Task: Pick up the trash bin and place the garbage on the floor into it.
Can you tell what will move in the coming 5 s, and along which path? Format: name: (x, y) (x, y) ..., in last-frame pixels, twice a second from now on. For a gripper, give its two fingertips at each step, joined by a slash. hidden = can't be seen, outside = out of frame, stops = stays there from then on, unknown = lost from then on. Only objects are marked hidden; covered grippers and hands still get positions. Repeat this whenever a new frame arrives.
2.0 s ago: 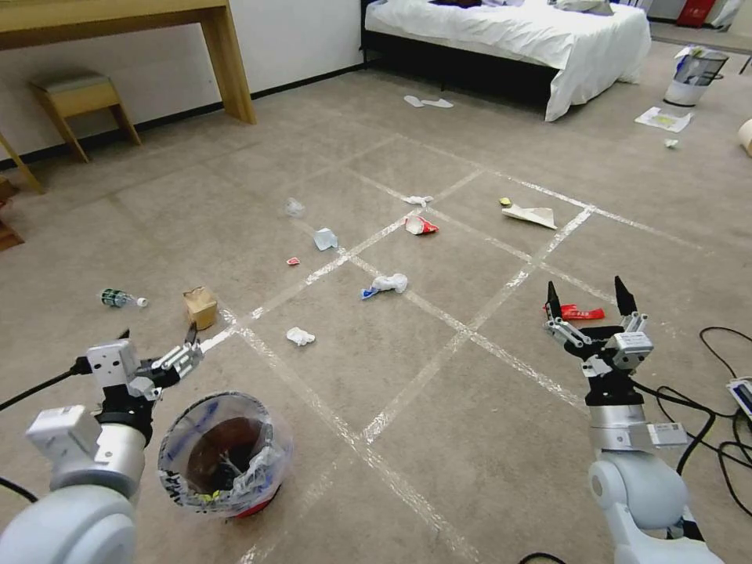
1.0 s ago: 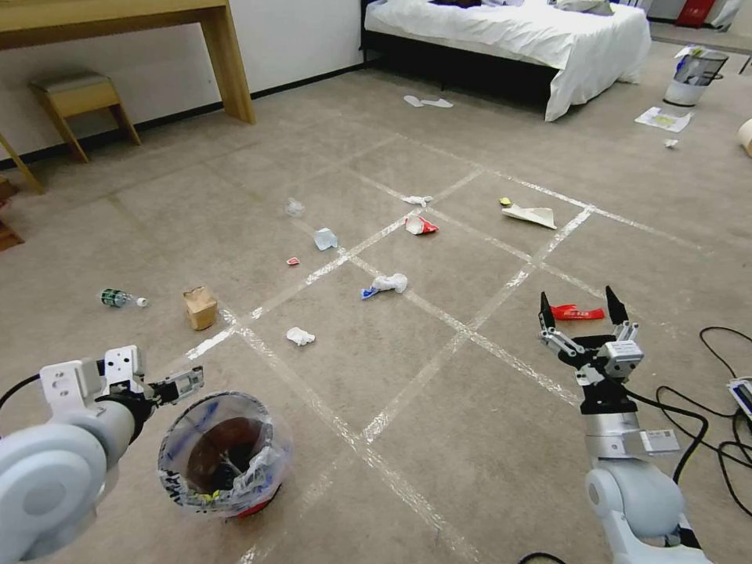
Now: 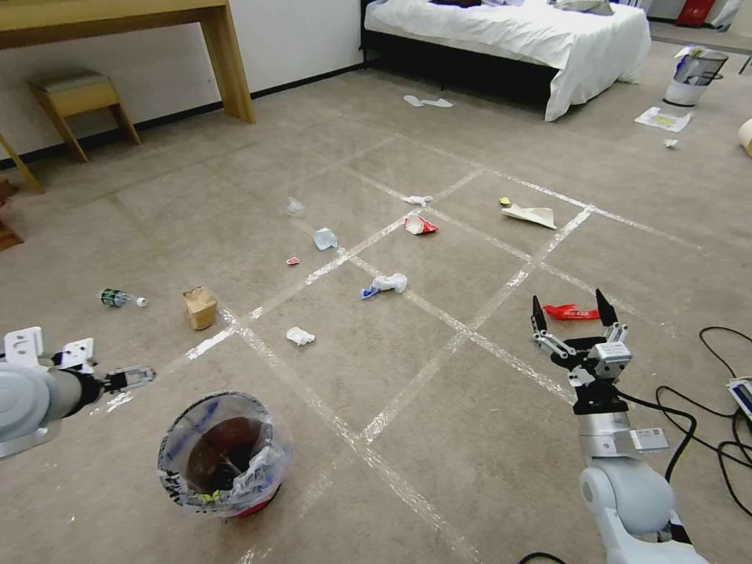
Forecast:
trash bin with plastic liner: (226, 456) (226, 456) (226, 456) (226, 456) (226, 456) (225, 456) (222, 458) (218, 448) (213, 432) (208, 415) (204, 407)
robot's left gripper: (106, 391)/(162, 375) (96, 434)/(152, 416) (127, 459)/(180, 444) (131, 469)/(183, 455) (138, 470)/(188, 453) (159, 462)/(196, 449) (167, 474)/(178, 470) (175, 480)/(175, 480) (175, 469)/(175, 468) (169, 434)/(169, 434) (155, 429)/(155, 429)
robot's right gripper: (601, 294)/(538, 300) (588, 289)/(527, 295) (585, 287)/(525, 294) (591, 288)/(530, 295) (588, 286)/(528, 293) (589, 284)/(528, 291) (585, 281)/(525, 288) (584, 286)/(524, 292) (599, 285)/(538, 288) (610, 291)/(546, 291) (606, 296)/(543, 297)

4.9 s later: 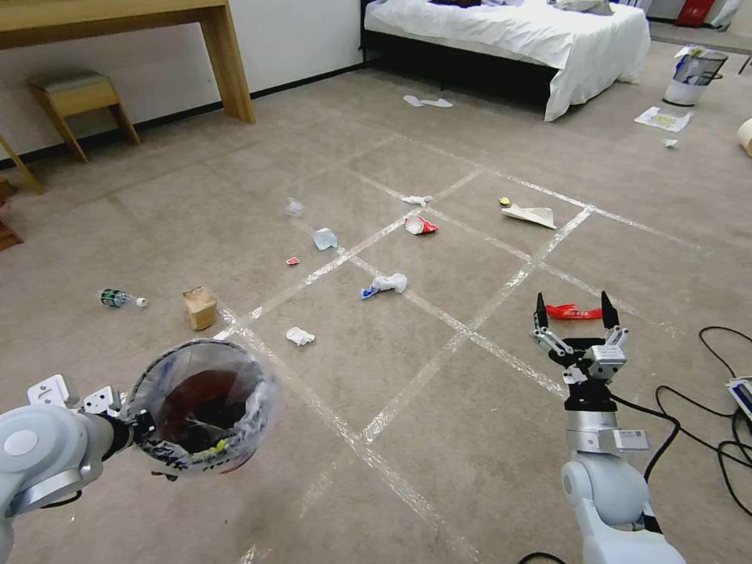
trash bin with plastic liner: (203, 407) (206, 408) (208, 407) (211, 408) (215, 409) (214, 409) (215, 410) (214, 409) (215, 410) (217, 409) (221, 408)
crumpled white and blue plastic bag: (385, 285) (384, 288) (387, 303) (388, 322) (389, 341) (390, 364) (390, 394) (392, 434) (392, 442) stops
crushed red and white paper cup: (421, 226) (419, 228) (423, 237) (425, 250) (428, 263) (431, 278) (432, 297) (436, 320) stops
robot's left gripper: (155, 429)/(155, 429) (159, 430)/(159, 430) (162, 430)/(162, 429) (165, 429)/(166, 429) (166, 429)/(166, 429) (166, 430)/(167, 430) (167, 432)/(168, 431) (167, 433)/(168, 432) (166, 432)/(166, 431) (170, 433)/(170, 433) (178, 428)/(178, 427)
robot's right gripper: (606, 296)/(542, 297) (606, 295)/(543, 296) (603, 294)/(541, 295) (603, 292)/(541, 293) (603, 293)/(541, 294) (603, 293)/(541, 294) (603, 293)/(541, 294) (601, 295)/(539, 297) (599, 293)/(537, 296) (592, 290)/(532, 298) (520, 316)/(498, 363)

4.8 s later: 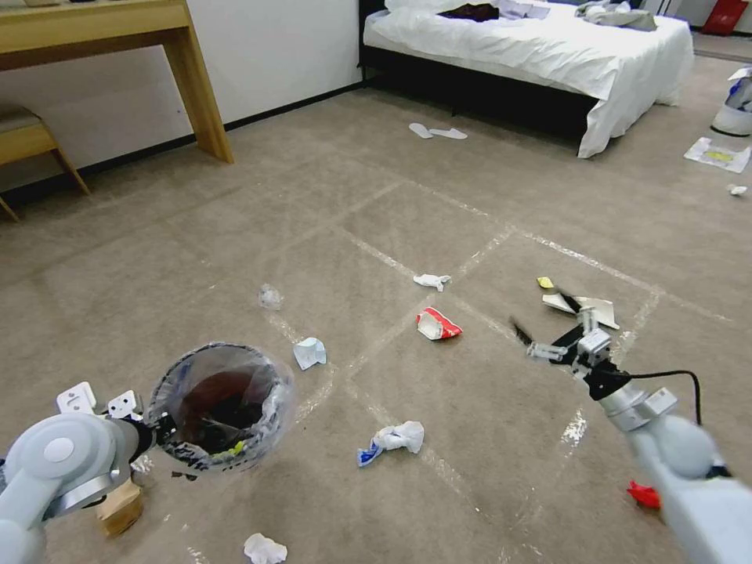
trash bin with plastic liner: (221, 407) (220, 411) (219, 414) (219, 411) (224, 412) (228, 412) (233, 414) (236, 413) (239, 413) stops
crumpled white and blue plastic bag: (392, 442) (392, 442) (392, 442) (392, 442) (392, 442) (392, 442) (392, 443) (389, 430) (398, 345) (407, 259) (384, 197)
robot's left gripper: (175, 430)/(175, 430) (177, 429)/(177, 429) (176, 438)/(177, 438) (177, 437)/(177, 437) (181, 435)/(182, 435) (185, 438)/(186, 438) (187, 437)/(187, 437) (188, 437)/(189, 437) (190, 434)/(190, 434) (201, 431)/(201, 431) (202, 433)/(202, 433)
robot's right gripper: (551, 293)/(510, 326) (441, 360)/(444, 407) (384, 382)/(402, 421) (382, 399)/(402, 434) (385, 413)/(400, 449) (386, 416)/(398, 452) (393, 423)/(401, 450) (392, 442)/(394, 452) (371, 364)/(371, 364) (423, 231)/(423, 231) (377, 189)/(377, 189)

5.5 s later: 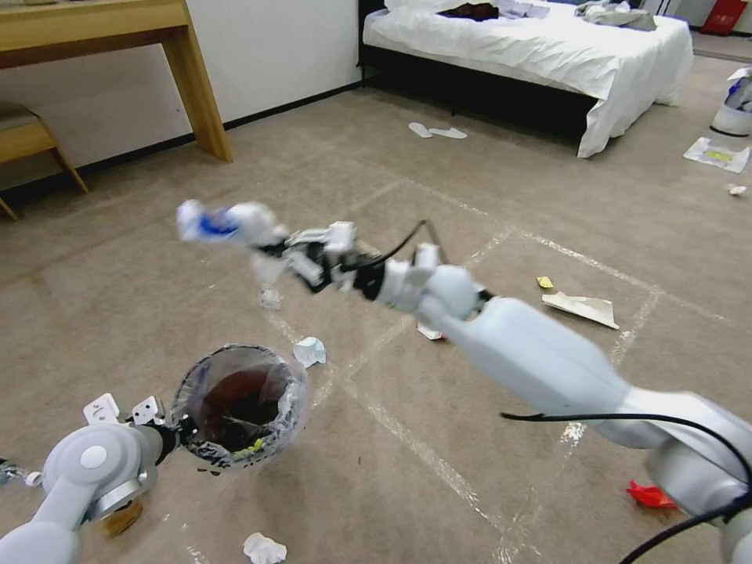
crumpled white and blue plastic bag: (237, 233) (174, 304) (177, 339) (185, 355) (187, 370) (203, 388) (233, 411) (245, 423) stops
robot's right gripper: (254, 235)/(254, 235) (186, 313)/(186, 313) (193, 339)/(193, 339) (203, 357)/(202, 357) (211, 375)/(211, 375) (211, 363)/(203, 394) (213, 352)/(199, 408) (215, 343)/(201, 401) (325, 178)/(282, 209) (553, 227)/(501, 229) (607, 306)/(547, 304)

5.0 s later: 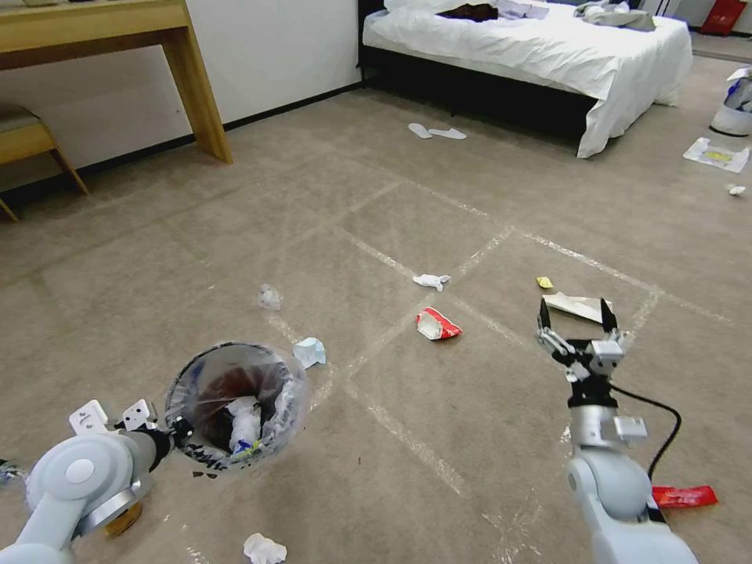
trash bin with plastic liner: (237, 407) (230, 404) (228, 403) (228, 402) (227, 401) stops
crumpled white and blue plastic bag: (244, 424) (239, 421) (238, 421) (237, 420) (235, 419) (233, 417) stops
crushed red and white paper cup: (437, 324) (437, 324) (438, 329) (440, 343) (445, 365) (451, 393) (458, 424) (464, 451) (466, 457) stops
robot's left gripper: (192, 430)/(192, 429) (186, 427)/(186, 427) (185, 427)/(185, 427) (184, 427)/(184, 427) (182, 426)/(182, 426) stops
robot's right gripper: (607, 306)/(547, 304) (617, 332)/(553, 329) (604, 344)/(542, 342) (591, 350)/(530, 349) (586, 349)/(526, 347) (579, 350)/(521, 349) (574, 351)/(516, 351) (574, 349)/(515, 349) (578, 348)/(519, 348) (550, 319)/(505, 341) (522, 401)/(515, 446)

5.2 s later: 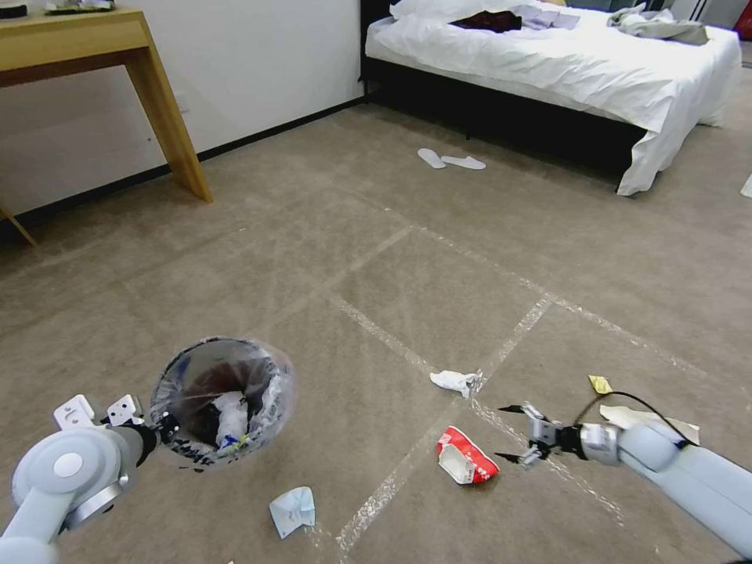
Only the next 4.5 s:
crushed red and white paper cup: (466, 457) (466, 457) (466, 457) (466, 457) (465, 455) (466, 449) (458, 429) (442, 282) (395, 192) (292, 175)
robot's right gripper: (507, 409)/(503, 454) (466, 429)/(463, 469) (465, 428)/(459, 466) (458, 434)/(451, 471) (449, 439)/(442, 462) (451, 440)/(449, 444) (452, 436)/(452, 436) (436, 274)/(435, 274) (392, 174)/(392, 174) (296, 144)/(296, 144)

